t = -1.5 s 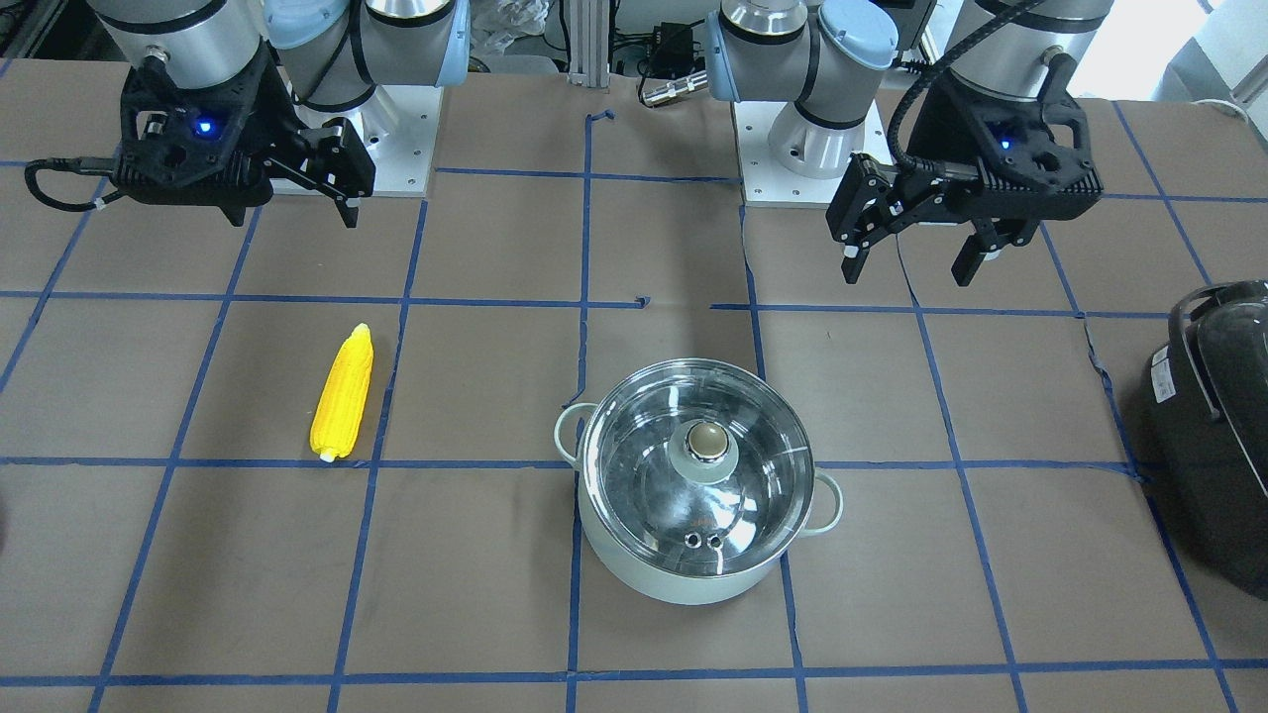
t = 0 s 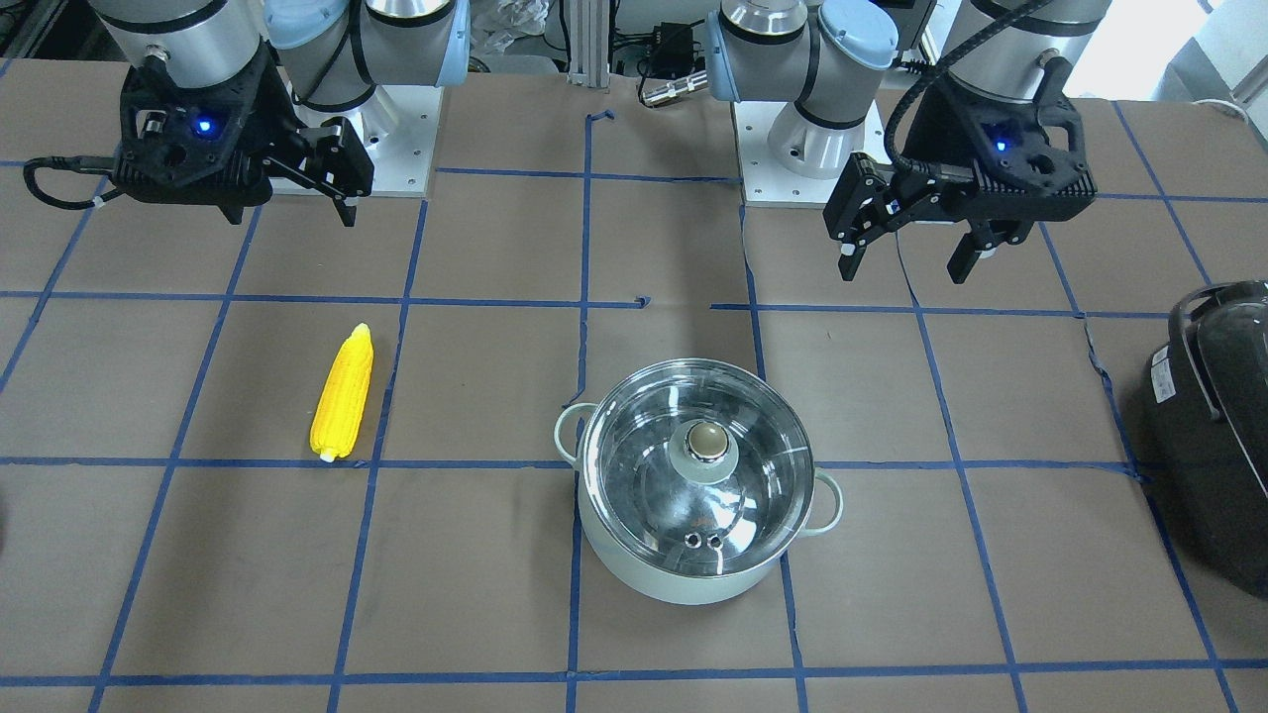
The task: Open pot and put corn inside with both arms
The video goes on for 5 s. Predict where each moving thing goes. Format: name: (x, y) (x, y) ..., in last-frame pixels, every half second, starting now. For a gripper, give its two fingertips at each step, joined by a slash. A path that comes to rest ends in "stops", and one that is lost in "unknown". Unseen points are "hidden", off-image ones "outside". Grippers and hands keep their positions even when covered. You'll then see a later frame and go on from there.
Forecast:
glass pot lid with knob: (697, 461) (697, 461) (697, 461) (697, 461) (697, 461) (697, 461) (699, 461) (702, 461) (705, 460) (741, 462) (869, 471)
robot's left gripper: (948, 279)/(848, 277) (945, 285)/(846, 284) (894, 315)/(798, 315) (824, 387)/(732, 394) (772, 441)/(687, 452) (735, 455)/(650, 462) (738, 446)/(664, 451) (732, 447)/(675, 451) (727, 449)/(681, 452) (754, 428)/(707, 430) (930, 435)/(884, 438)
robot's right gripper: (348, 220)/(244, 217) (345, 219)/(240, 216) (345, 219)/(240, 216) (345, 231)/(242, 227) (294, 278)/(199, 268) (309, 350)/(228, 339) (366, 393)/(291, 388) (380, 403)/(307, 400) (378, 403)/(307, 399) (360, 411)/(324, 409) (336, 439)/(299, 435)

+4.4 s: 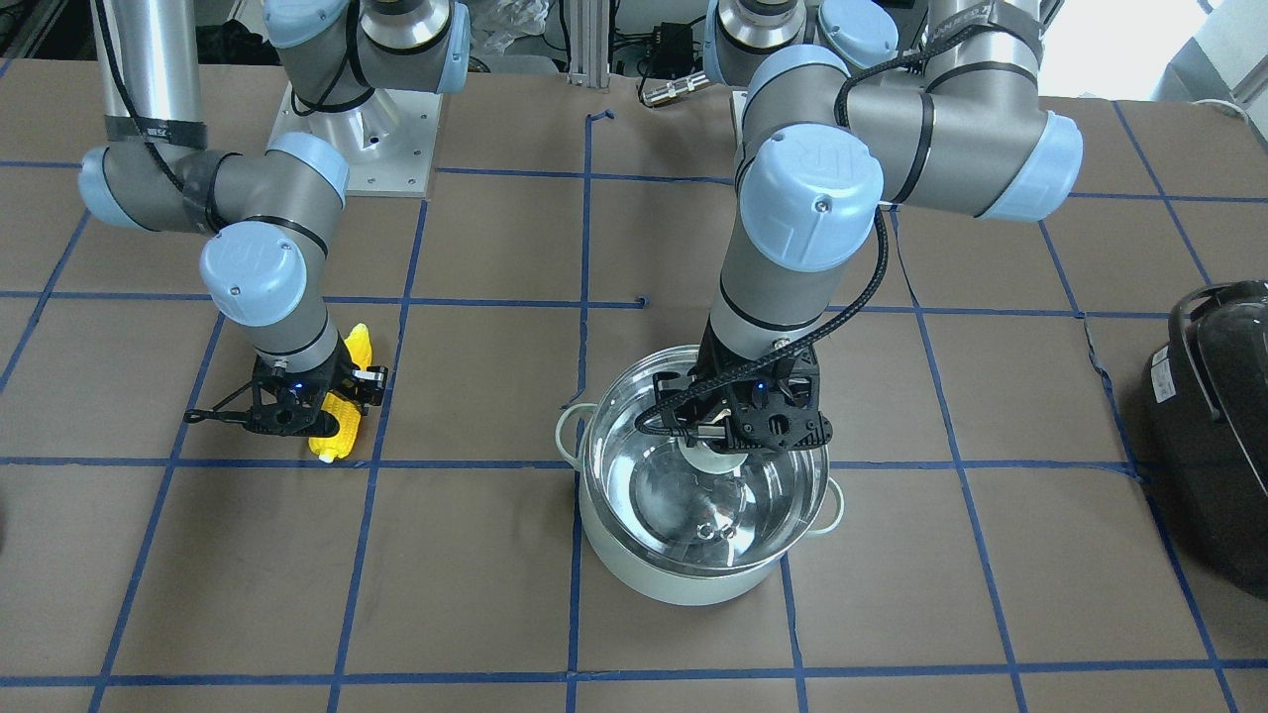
yellow corn cob: (343, 394) (345, 408) (348, 422) (449, 439) (583, 457) (689, 474) (685, 485) stops
glass pot lid with knob: (707, 459) (835, 468) (962, 477) (991, 482) (986, 486) (983, 490) stops
robot's left gripper: (738, 437)/(692, 440) (877, 426)/(830, 429) (1015, 460)/(974, 461) (1016, 474)/(978, 473) (1012, 478)/(975, 477) (1010, 480)/(973, 480) (1012, 480)/(976, 481) (1010, 480)/(974, 482) (1033, 477)/(973, 480) (1027, 419)/(946, 424) (935, 319)/(841, 325)
robot's right gripper: (365, 408)/(319, 406) (345, 430)/(309, 426) (349, 448)/(311, 442) (490, 434)/(455, 429) (657, 463)/(624, 459) (704, 473)/(672, 475) (730, 459)/(649, 468) (710, 440)/(620, 448) (553, 416)/(456, 412) (405, 330)/(303, 327) (336, 284)/(230, 281)

